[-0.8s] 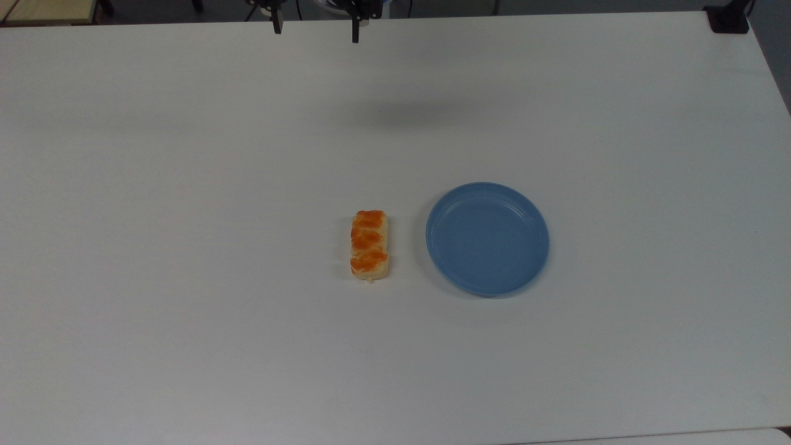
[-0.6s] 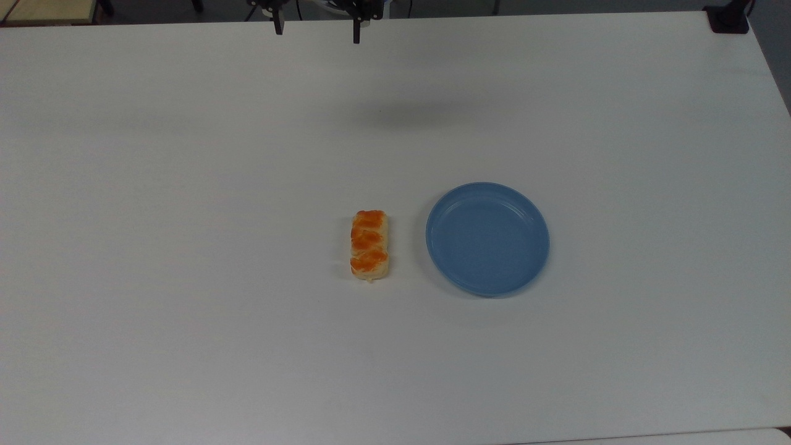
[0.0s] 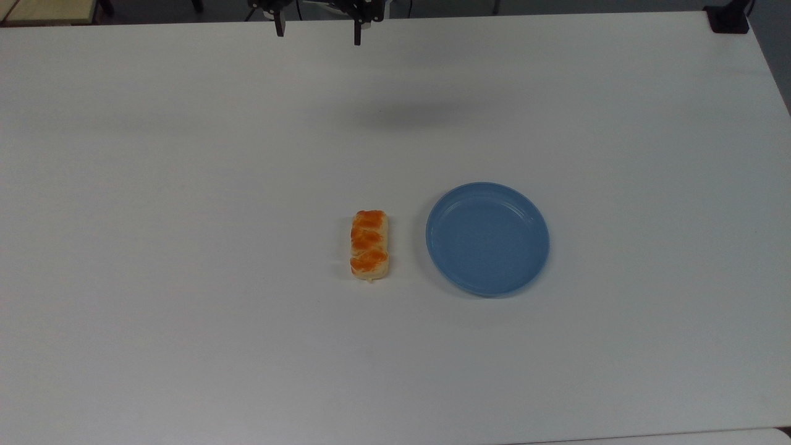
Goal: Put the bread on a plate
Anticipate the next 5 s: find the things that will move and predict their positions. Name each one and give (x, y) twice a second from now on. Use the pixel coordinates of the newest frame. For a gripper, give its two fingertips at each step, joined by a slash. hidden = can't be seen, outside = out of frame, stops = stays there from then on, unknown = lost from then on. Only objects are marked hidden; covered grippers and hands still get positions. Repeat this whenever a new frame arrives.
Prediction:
toasted bread roll: (370, 245) (370, 245) (370, 245) (370, 245) (370, 245) (363, 248) (388, 234) (476, 216) (480, 226) stops
gripper: (285, 31)/(354, 39) (287, 60)/(355, 67) (310, 158)/(371, 162) (353, 224)/(408, 224) (347, 238)/(398, 239) (347, 250)/(381, 251) (364, 241)/(396, 241) (460, 220)/(493, 219) (461, 237)/(500, 238) (432, 210)/(492, 214) (313, 127)/(379, 133)

